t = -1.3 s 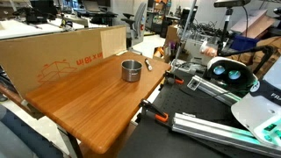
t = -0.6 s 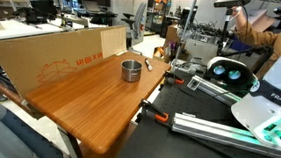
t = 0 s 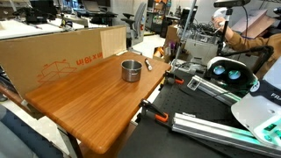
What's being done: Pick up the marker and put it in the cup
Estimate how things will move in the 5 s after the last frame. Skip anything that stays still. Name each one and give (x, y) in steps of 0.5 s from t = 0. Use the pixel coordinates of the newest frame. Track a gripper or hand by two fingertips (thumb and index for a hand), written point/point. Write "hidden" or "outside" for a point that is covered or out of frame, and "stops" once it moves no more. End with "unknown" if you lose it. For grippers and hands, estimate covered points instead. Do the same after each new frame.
black and white marker: (148, 65) (148, 65) (148, 65) (148, 65) (148, 65) (148, 65) (148, 65) (147, 63) (144, 62) (141, 58) (134, 45)
white VR controller: (220, 15) (213, 27) (207, 38) (200, 50) (195, 52) (192, 54) (191, 55) (192, 54) (193, 50) (196, 45) (205, 34)
human hand: (218, 18)/(212, 19) (212, 29)/(207, 30) (206, 40)/(201, 42) (200, 50)/(195, 53) (195, 53)/(190, 55) (191, 55)/(187, 57) (190, 56)/(186, 58) (191, 54)/(186, 56) (193, 51)/(189, 53) (196, 46)/(191, 48) (204, 35)/(199, 37)
gripper: outside (166, 9)/(149, 8) (169, 27)/(153, 25) (171, 40)/(156, 39) (168, 51)/(155, 50) (160, 54)/(147, 53) (155, 59)/(142, 57) (151, 63)/(139, 62) (144, 62)/(140, 62) (141, 61)/(139, 60) (134, 46)/(131, 46)

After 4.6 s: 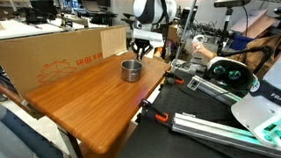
black and white marker: (140, 56) (133, 43) (133, 40) (131, 50) (133, 54) (135, 57) (136, 61) (134, 62) (132, 64) stops
white VR controller: (198, 42) (206, 32) (210, 32) (212, 35) (212, 38) (212, 40) (212, 42) (213, 39) (214, 36) stops
human hand: (198, 44)/(193, 45) (205, 34)/(200, 35) (209, 35)/(203, 36) (210, 38)/(205, 40) (210, 41)/(204, 43) (210, 43)/(204, 45) (210, 45)/(204, 47) (211, 42)/(205, 44) (212, 39)/(206, 41) stops
gripper: (140, 59)/(137, 59) (134, 43)/(130, 42) (133, 37)/(129, 37) (129, 44)/(126, 44) (129, 46)/(126, 47) (129, 49)/(126, 49) (132, 52)/(129, 53) (135, 55)/(129, 57) (142, 55)/(127, 59) (137, 44)/(120, 46) (136, 35)/(118, 35)

